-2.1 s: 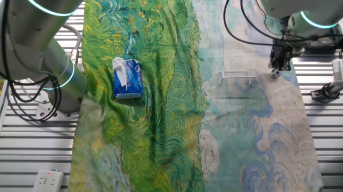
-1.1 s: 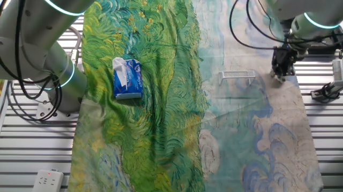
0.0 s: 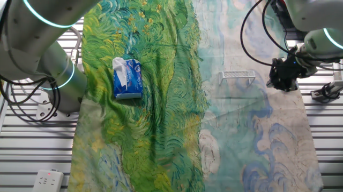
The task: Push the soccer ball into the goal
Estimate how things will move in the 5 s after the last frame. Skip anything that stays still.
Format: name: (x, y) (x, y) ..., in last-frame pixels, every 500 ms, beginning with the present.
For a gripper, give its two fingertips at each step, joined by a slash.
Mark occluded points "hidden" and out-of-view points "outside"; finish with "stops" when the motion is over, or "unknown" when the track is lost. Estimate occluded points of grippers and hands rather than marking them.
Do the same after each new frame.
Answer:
gripper: (268, 87)/(268, 87) (269, 81)/(269, 81) (281, 74)/(281, 74) (284, 76)/(284, 76) (284, 76)/(284, 76) (285, 75)/(285, 75) (282, 81)/(282, 81) (262, 91)/(262, 91) (262, 87)/(262, 87) (260, 69)/(260, 69) (250, 54)/(250, 54)

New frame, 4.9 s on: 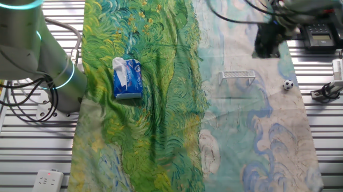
gripper: (250, 56)/(250, 56) (254, 53)/(254, 53) (261, 60)/(261, 60) (269, 70)/(269, 70) (276, 71)/(276, 71) (279, 73)/(279, 73) (281, 76)/(281, 76) stops

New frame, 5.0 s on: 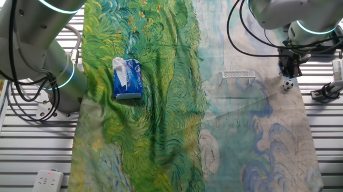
small black and white soccer ball: (288, 85) (288, 85) (288, 85) (288, 85) (288, 85) (288, 85) (266, 99) (247, 104) (235, 104) (230, 102) (230, 103)
gripper: (282, 75)/(282, 75) (282, 75)/(282, 75) (281, 75)/(281, 75) (281, 75)/(281, 75) (288, 77)/(288, 77) (290, 82)/(290, 82) (270, 86)/(270, 86) (274, 81)/(274, 81) (267, 80)/(267, 80) (254, 80)/(254, 80) (263, 67)/(263, 67)

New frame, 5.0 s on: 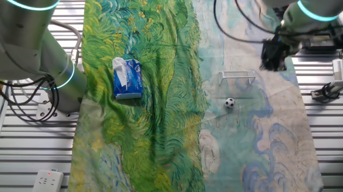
gripper: (262, 68)/(262, 68) (272, 50)/(272, 50) (263, 45)/(263, 45) (259, 49)/(259, 49) (250, 62)/(250, 62) (242, 75)/(242, 75) stops

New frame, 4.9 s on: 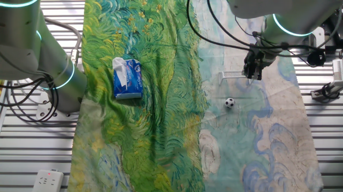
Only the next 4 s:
small black and white soccer ball: (230, 103) (230, 103) hidden hidden hidden (228, 82) (229, 79) (233, 77) (233, 77)
gripper: (244, 75)/(244, 75) (236, 88)/(236, 88) (226, 106)/(226, 106) (227, 119)/(227, 119) (230, 113)/(230, 113) (245, 94)/(245, 94) (251, 90)/(251, 90) (246, 93)/(246, 93) (247, 94)/(247, 94)

